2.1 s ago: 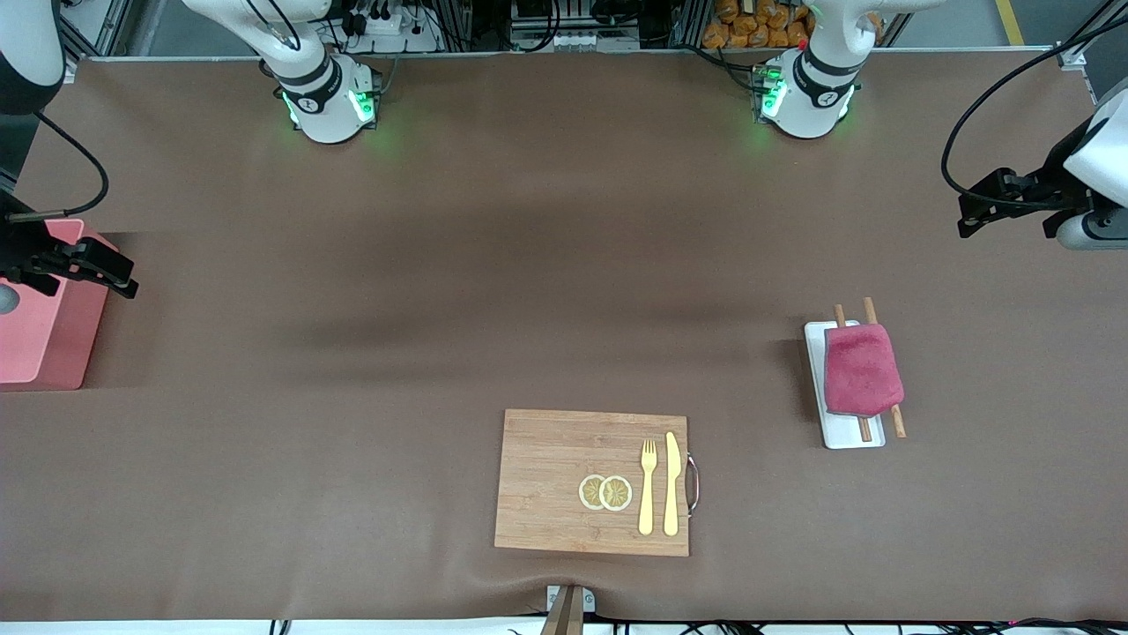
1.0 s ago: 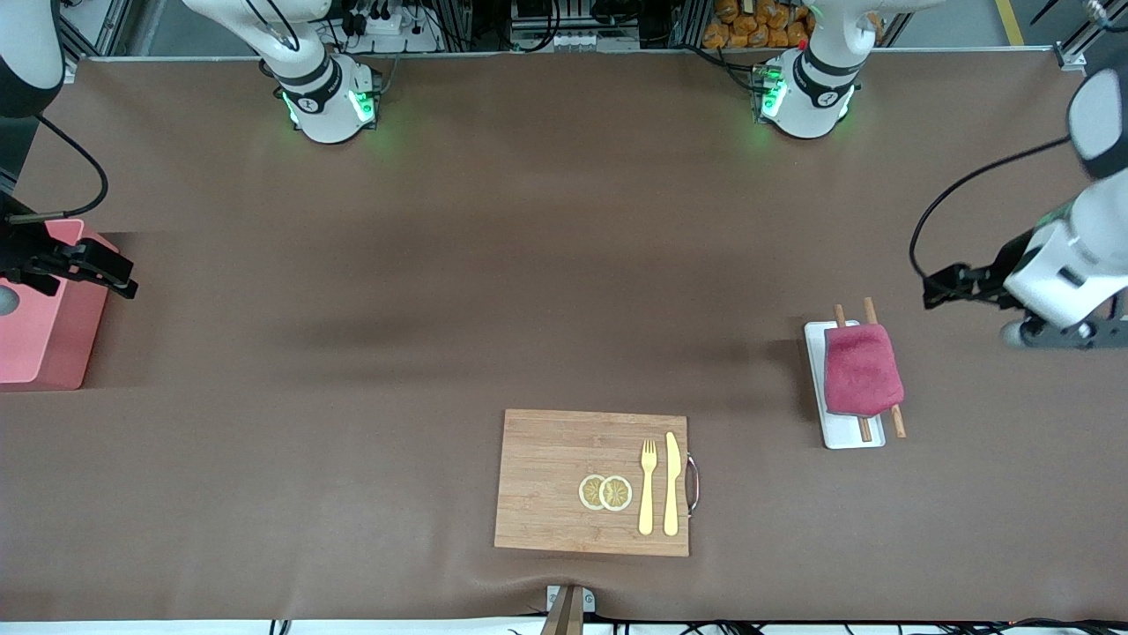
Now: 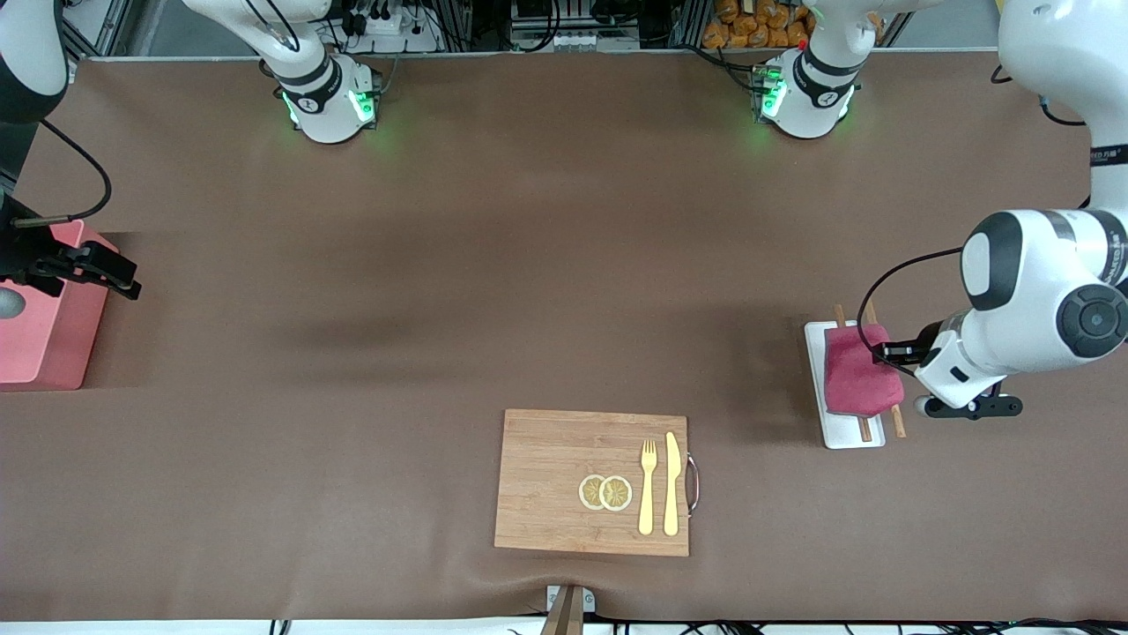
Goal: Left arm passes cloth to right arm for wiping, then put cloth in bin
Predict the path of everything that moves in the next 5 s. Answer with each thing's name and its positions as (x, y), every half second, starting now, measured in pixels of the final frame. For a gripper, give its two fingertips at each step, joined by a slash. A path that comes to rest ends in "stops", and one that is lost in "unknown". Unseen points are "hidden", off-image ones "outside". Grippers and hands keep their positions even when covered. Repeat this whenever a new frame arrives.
pink cloth: (864, 369) (864, 369) (864, 369) (864, 369) (867, 369) (869, 361) (821, 337) (665, 289) (530, 279) (454, 271) (424, 271)
robot's left gripper: (878, 359)/(912, 357) (875, 362)/(904, 360) (875, 362)/(897, 360) (881, 362)/(891, 361) (886, 362)/(889, 362) (890, 354)/(893, 354) (840, 326)/(842, 326) (676, 265)/(678, 265) (529, 252)/(531, 252) (449, 249)/(452, 249) (426, 254)/(429, 254)
robot's right gripper: (62, 290)/(134, 293) (63, 291)/(135, 293) (64, 291)/(135, 293) (64, 291)/(135, 293) (60, 291)/(131, 294) (58, 292)/(129, 295) (80, 270)/(143, 282) (172, 224)/(210, 260) (262, 225)/(282, 277) (314, 254)/(331, 309) (370, 237)/(390, 291)

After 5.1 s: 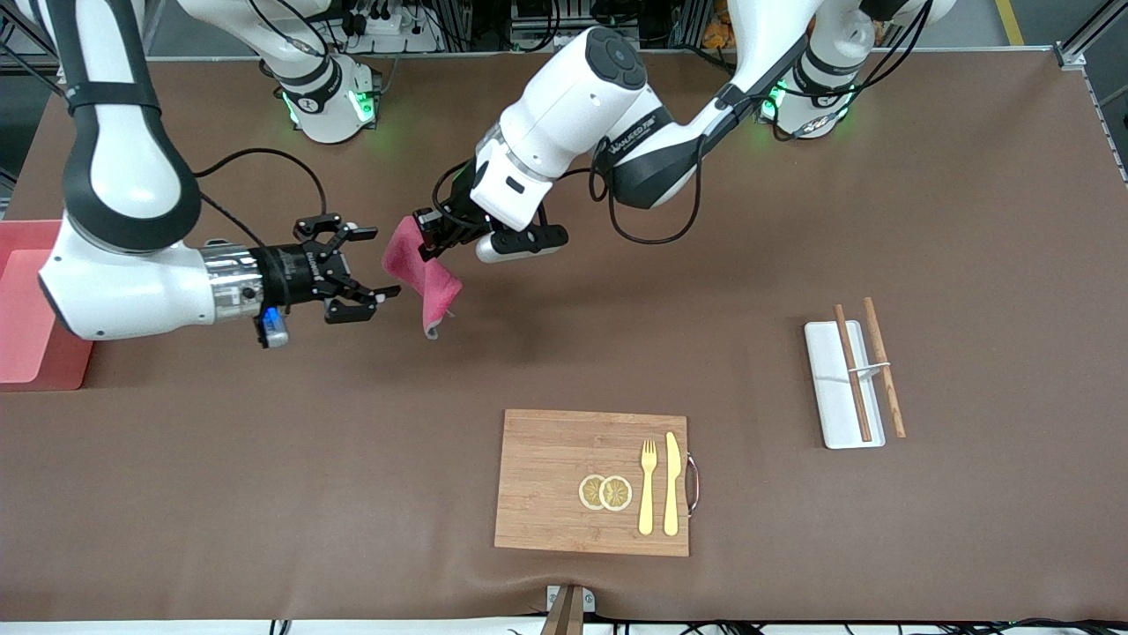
pink cloth: (421, 272) (431, 270) (440, 273) (414, 315) (385, 361) (252, 377) (145, 386) (201, 393) (331, 375) (456, 345) (349, 359)
robot's left gripper: (423, 254)/(425, 254) (419, 257)/(421, 257) (417, 260)/(426, 259) (411, 269)/(451, 262) (558, 288)/(611, 266) (741, 314)/(799, 295) (855, 316)/(915, 304) (886, 304)/(952, 295) (913, 294)/(981, 286) (950, 266)/(1024, 260) (955, 251)/(1032, 247)
robot's right gripper: (377, 234)/(398, 287) (412, 233)/(428, 268) (428, 252)/(429, 254) (394, 295)/(396, 297) (390, 358)/(391, 359) (228, 377)/(229, 377) (61, 394)/(64, 393) (172, 400)/(174, 400) (320, 381)/(322, 382) (443, 342)/(445, 343) (327, 361)/(329, 361)

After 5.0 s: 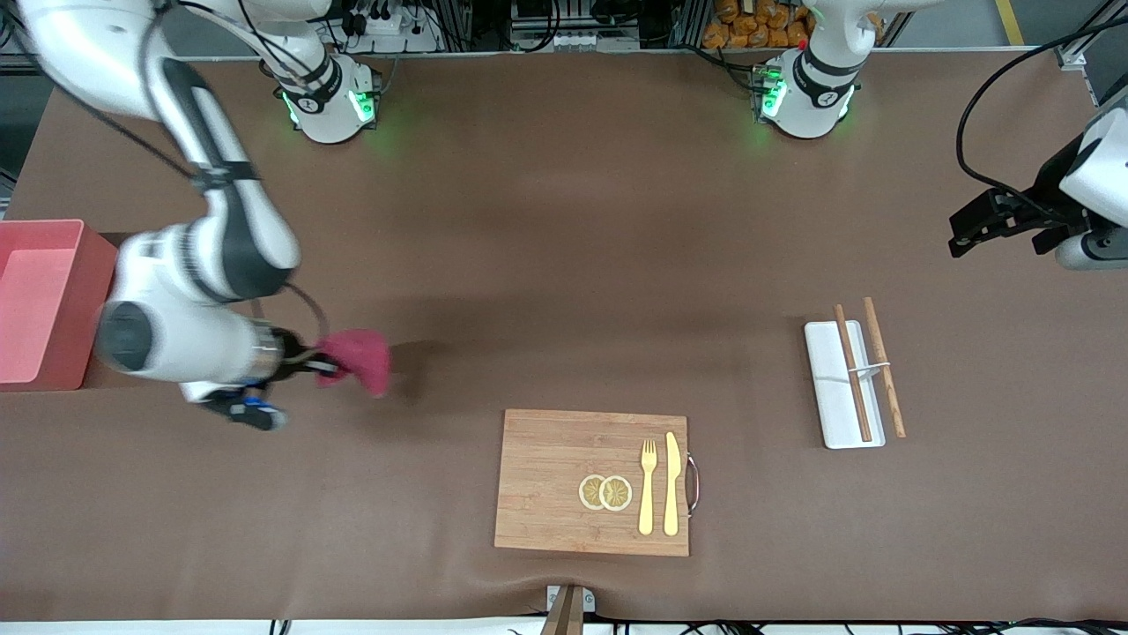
pink cloth: (352, 360) (150, 328) (25, 293) (19, 304) stops
robot's left gripper: (955, 251)/(1032, 247) (951, 237)/(1029, 234) (949, 224)/(1025, 219) stops
robot's right gripper: (330, 361)/(332, 361) (128, 335)/(130, 335) outside outside outside outside outside/(25, 334) (99, 365)/(155, 370) (126, 317)/(185, 334) (70, 232)/(130, 252) (98, 209)/(157, 227)

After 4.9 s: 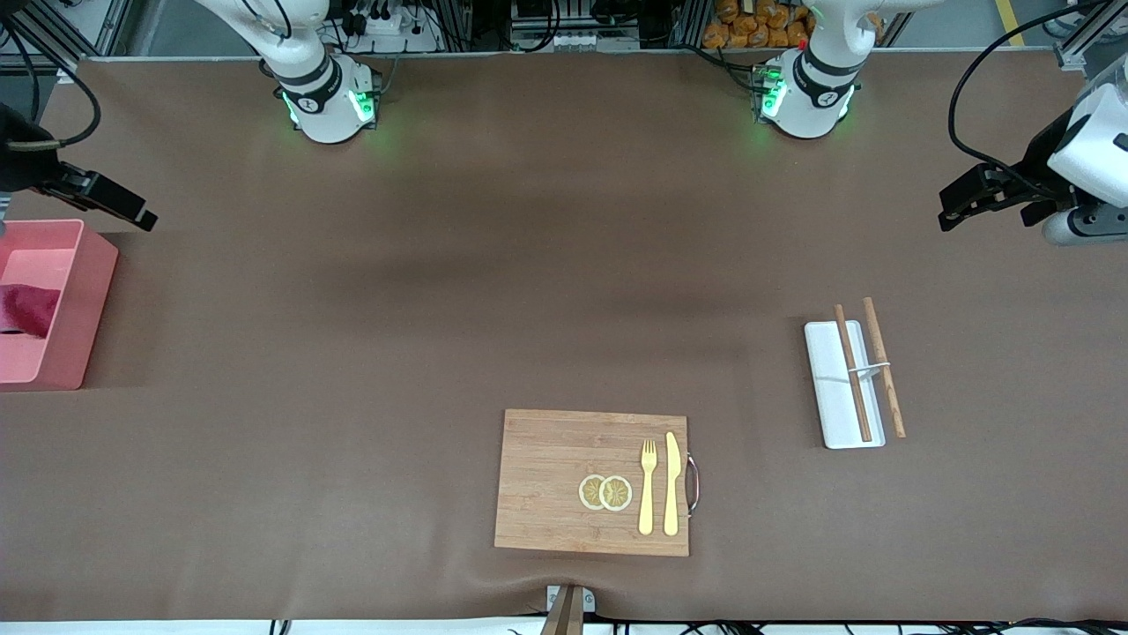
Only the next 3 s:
robot's right gripper: (93, 206)/(152, 224) (110, 222)/(169, 238) (117, 231)/(176, 247) (96, 252)/(160, 260) (25, 276)/(98, 278) (19, 261)/(94, 262) (24, 253)/(99, 255)

